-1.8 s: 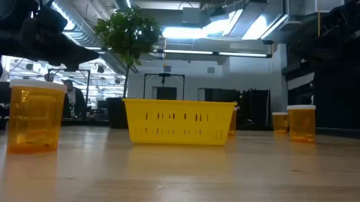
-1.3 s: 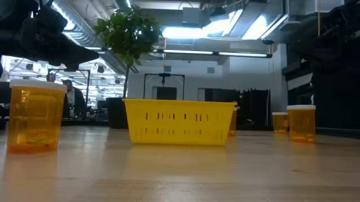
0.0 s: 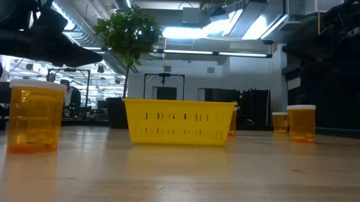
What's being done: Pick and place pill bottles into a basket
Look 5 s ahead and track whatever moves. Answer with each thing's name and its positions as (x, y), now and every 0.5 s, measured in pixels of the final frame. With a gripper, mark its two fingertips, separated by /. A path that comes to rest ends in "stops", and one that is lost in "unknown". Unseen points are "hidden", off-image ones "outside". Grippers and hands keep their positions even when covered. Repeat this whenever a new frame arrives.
robot's left gripper: (102, 60)/(99, 58) (102, 62)/(100, 58) (102, 62)/(97, 55) (103, 55)/(98, 44) (105, 49)/(99, 36) (92, 46)/(88, 37) (56, 84)/(51, 82) (43, 92)/(39, 92) (42, 98)/(38, 101) (43, 96)/(42, 100) (45, 88)/(44, 93)
robot's right gripper: (288, 47)/(284, 49) (289, 45)/(283, 49) (289, 46)/(283, 49) (288, 46)/(283, 49) (286, 48)/(282, 51) (290, 53)/(284, 57) (294, 51)/(286, 57) stops

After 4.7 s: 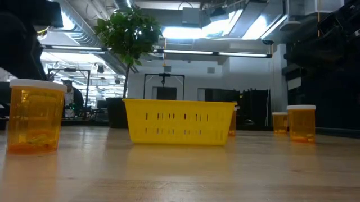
amber pill bottle with white cap: (38, 118) (38, 118) (38, 118) (38, 118) (38, 118) (38, 118) (41, 116) (58, 79) (94, 63) (131, 47) (154, 46)
robot's left gripper: (48, 87)/(45, 90) (39, 95)/(39, 100) (40, 107)/(41, 111) (44, 107)/(47, 111) (49, 112)/(54, 117) (51, 113)/(54, 116) (53, 108)/(57, 111) (70, 77)/(71, 75) (114, 36)/(115, 30) (150, 36)/(151, 30) (160, 46)/(159, 39)

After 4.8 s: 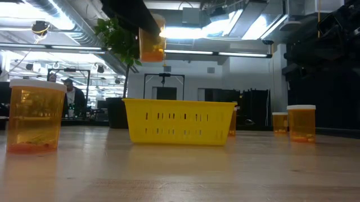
amber pill bottle with white cap: (152, 38) (158, 60) (163, 81) (169, 83) (169, 91) (161, 106) (159, 108) (157, 110) (155, 112) (153, 116) (151, 120)
robot's left gripper: (159, 43)/(158, 35) (165, 48)/(163, 40) (171, 85)/(170, 82) (179, 80)/(178, 76) (174, 95)/(174, 91) (167, 103)/(165, 101) (164, 108)/(163, 106) (164, 109)/(162, 107) (163, 109)/(161, 108) (160, 111)/(158, 112) (162, 108)/(159, 111)

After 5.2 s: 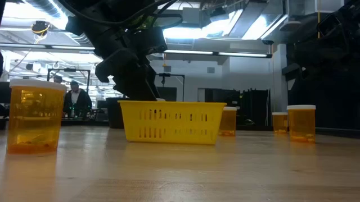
robot's left gripper: (163, 108)/(159, 111) (164, 88)/(161, 90) (160, 90)/(155, 93) (157, 97)/(153, 105) (157, 96)/(152, 104) (152, 54)/(149, 56) (126, 47)/(124, 46) (117, 60)/(117, 60) stops
robot's right gripper: (297, 50)/(289, 57) (297, 50)/(289, 57) (298, 50)/(289, 57) (297, 50)/(289, 57) (297, 50)/(289, 57) (297, 50)/(289, 57) (293, 53)/(289, 57) (285, 58)/(284, 58) (277, 70)/(273, 76) (261, 77)/(260, 82) (248, 99)/(248, 101)

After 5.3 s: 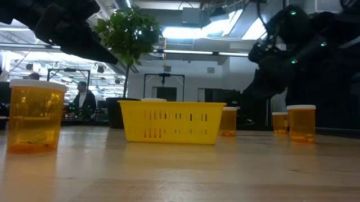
amber pill bottle with white cap: (227, 121) (227, 121) (227, 121) (227, 121) (219, 110) (201, 81) (192, 61) (187, 84) (184, 100) (181, 105) (179, 113)
robot's right gripper: (238, 103)/(240, 106) (229, 117)/(233, 116) (223, 117)/(227, 116) (224, 117)/(227, 116) (216, 107)/(217, 107) (198, 73)/(198, 76) (193, 45)/(189, 53) (183, 75)/(185, 79) (180, 93)/(183, 95) (179, 105)/(183, 106) (175, 110)/(179, 111)

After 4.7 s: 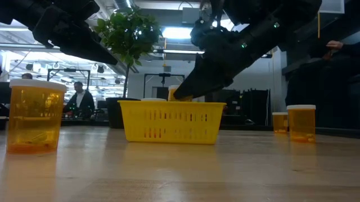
amber pill bottle with white cap: (180, 108) (179, 117) (178, 117) (179, 118) stops
robot's right gripper: (176, 101)/(180, 102) (175, 110)/(179, 111) (174, 110)/(178, 111) (176, 112)/(180, 113) (174, 110)/(177, 110) (176, 113)/(179, 112) (176, 112)/(179, 112) (173, 109)/(177, 109) (177, 66)/(179, 71) (218, 37)/(216, 42) (257, 32)/(255, 34)

